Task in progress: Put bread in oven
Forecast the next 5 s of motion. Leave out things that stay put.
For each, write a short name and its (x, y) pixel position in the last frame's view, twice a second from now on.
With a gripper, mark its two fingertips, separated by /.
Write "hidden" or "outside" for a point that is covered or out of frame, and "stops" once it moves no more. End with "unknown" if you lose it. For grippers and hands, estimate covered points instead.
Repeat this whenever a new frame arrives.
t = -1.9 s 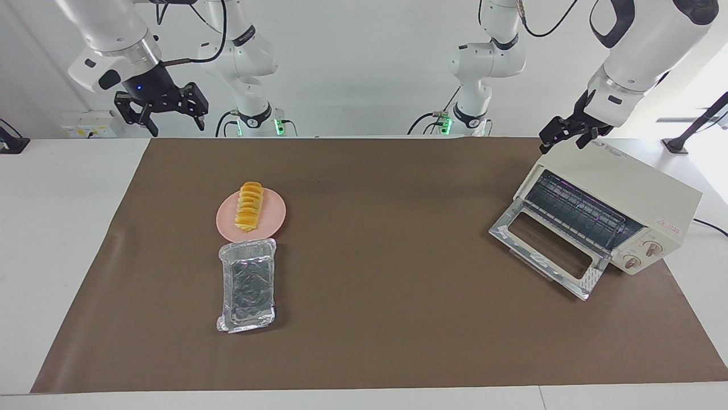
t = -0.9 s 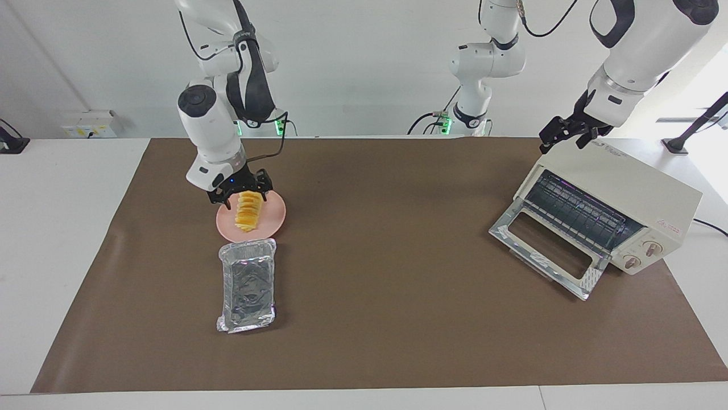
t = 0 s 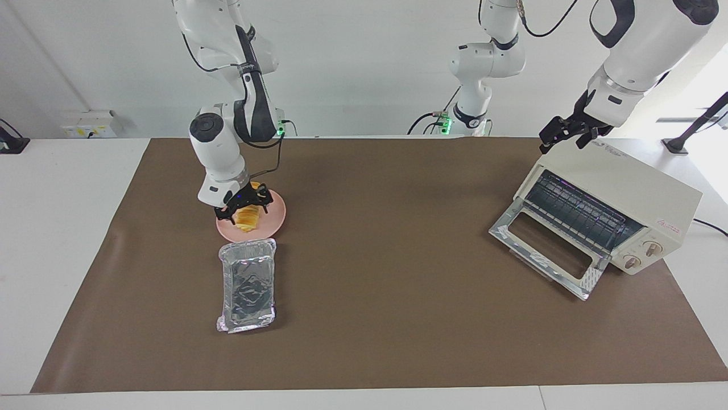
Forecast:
yellow ridged bread: (249, 206) (252, 206) (252, 205) (240, 223) (227, 244) (252, 289) (251, 294) (251, 295) (252, 293) (252, 290) (260, 281)
aluminium foil tray: (247, 286) (247, 286) (247, 286) (247, 286) (247, 286) (247, 286) (247, 287) (247, 287) (248, 285) (247, 281) (256, 271)
robot's right gripper: (235, 223)/(264, 213) (241, 222)/(259, 218) (247, 220)/(250, 219) (224, 216)/(227, 215) (221, 260)/(224, 259) (244, 308)/(247, 307) (237, 310)/(251, 306) (196, 296)/(235, 286) (202, 302)/(236, 293) (216, 296)/(226, 293) (224, 283)/(225, 283)

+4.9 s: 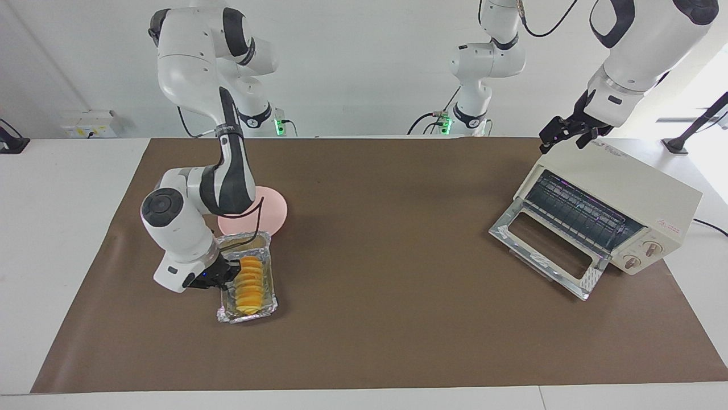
yellow ridged bread: (250, 286) (321, 246) (390, 229) (398, 239) (396, 239) (396, 239) (396, 239) (396, 239) (398, 239) (441, 241) (530, 246)
aluminium foil tray: (246, 277) (319, 236) (390, 219) (399, 230) (396, 231) (396, 231) (396, 231) (396, 231) (397, 231) (439, 233) (526, 237)
robot's left gripper: (545, 151)/(579, 146) (545, 151)/(579, 146) (545, 151)/(579, 146) (545, 151)/(579, 146) (546, 153)/(580, 147) (481, 176)/(517, 174) (378, 219)/(410, 216) (358, 232)/(387, 229) (368, 232)/(373, 232) (402, 241)/(402, 241) (508, 246)/(508, 245)
robot's right gripper: (223, 287)/(223, 287) (288, 247)/(289, 247) (379, 226)/(379, 226) (376, 238)/(376, 238) (359, 231)/(381, 230) (256, 230)/(295, 227) (187, 204)/(228, 198) (164, 157)/(206, 153) (167, 146)/(209, 143) (161, 146)/(203, 144) (161, 145)/(204, 142)

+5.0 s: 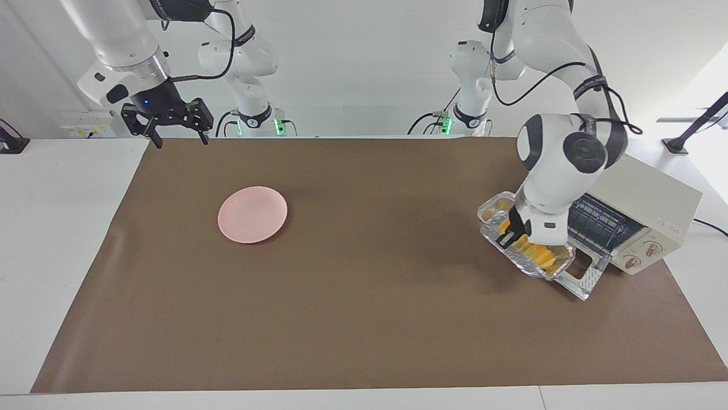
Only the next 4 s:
yellow ridged bread: (530, 246) (568, 226) (574, 220) (585, 215) stops
aluminium foil tray: (526, 237) (563, 221) (570, 214) (580, 210) stops
robot's left gripper: (508, 246)/(508, 245) (549, 228)/(550, 228) (566, 222)/(566, 222) (567, 222)/(567, 222) (563, 228)/(570, 217) (561, 228)/(584, 209) (550, 167)/(585, 160) (540, 152)/(576, 146) (544, 150)/(580, 147)

